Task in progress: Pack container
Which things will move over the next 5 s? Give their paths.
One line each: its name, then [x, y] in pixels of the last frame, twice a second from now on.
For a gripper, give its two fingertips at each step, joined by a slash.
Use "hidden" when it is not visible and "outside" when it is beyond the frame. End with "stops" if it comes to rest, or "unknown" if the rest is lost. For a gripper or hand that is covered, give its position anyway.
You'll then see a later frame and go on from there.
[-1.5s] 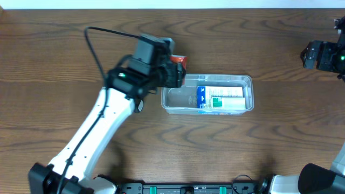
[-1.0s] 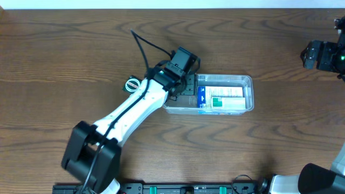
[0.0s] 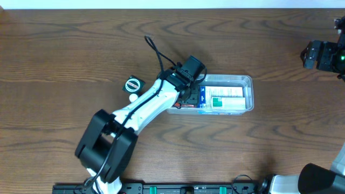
robot's left gripper: [178, 96]/[194, 98] [179, 98]/[195, 100] [180, 97]/[196, 98] [180, 97]/[196, 98] [180, 96]/[196, 98] [179, 96]/[197, 98] [178, 96]/[199, 98] [178, 93]/[202, 96] [175, 91]/[199, 95] [174, 88]/[197, 91] [183, 92]/[203, 95]

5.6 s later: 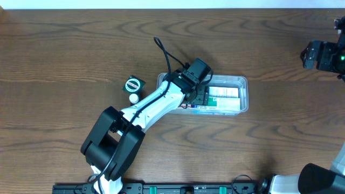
robot's left gripper: [184, 94]/[204, 98] [187, 94]/[207, 97] [191, 90]/[211, 93] [192, 88]/[212, 92] [192, 88]/[211, 94] [193, 88]/[212, 96] [178, 74]/[201, 82] [106, 60]/[134, 58] [117, 72]/[140, 77] [122, 79]/[142, 87] [124, 81]/[141, 86]

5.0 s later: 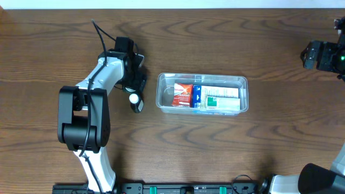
green box with white ring logo: [133, 85] [131, 88] [128, 80] [142, 74] [174, 86] [186, 94] [185, 92] stops
robot's left gripper: [124, 81]/[141, 86] [124, 86]/[139, 87] [119, 77]/[135, 77] [138, 71]/[155, 72] [182, 80]/[199, 85] [177, 88]/[193, 91] [179, 87]/[194, 90] [179, 84]/[195, 87] [176, 84]/[198, 88] [173, 76]/[197, 81] [121, 84]/[149, 85]

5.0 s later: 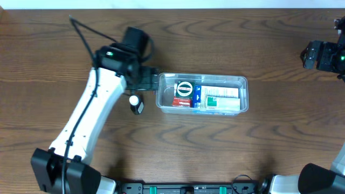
dark bottle with white cap: [136, 105] [136, 105] [137, 102] [138, 100] [139, 97] [146, 77] hidden hidden hidden hidden hidden
robot's left gripper: [121, 84]/[149, 85] [117, 101]/[143, 101] [124, 101]/[139, 101] [131, 103]/[138, 103] [131, 92]/[138, 92] [138, 73]/[145, 72] [157, 77]/[166, 77] [163, 83]/[170, 83] [164, 88]/[171, 88] [162, 90]/[173, 90] [158, 91]/[178, 90]

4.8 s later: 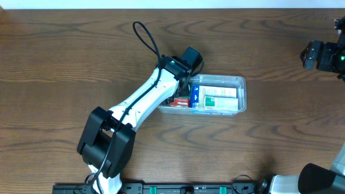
robot's left gripper: [158, 91]/[177, 90] [158, 83]/[180, 82] [123, 93]/[156, 97] [101, 127]/[136, 133] [97, 121]/[130, 120] [81, 108]/[109, 99] [84, 105]/[110, 99] [81, 110]/[106, 102] [85, 114]/[110, 106] stops

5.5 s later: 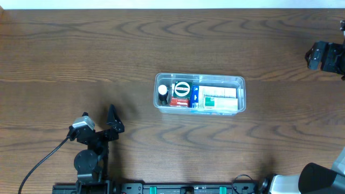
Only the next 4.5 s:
robot's right gripper: [307, 56]/[340, 62] [302, 56]/[338, 59] [280, 86]/[325, 76] [264, 79]/[302, 70] [250, 104]/[283, 97] [248, 109]/[279, 104] stops

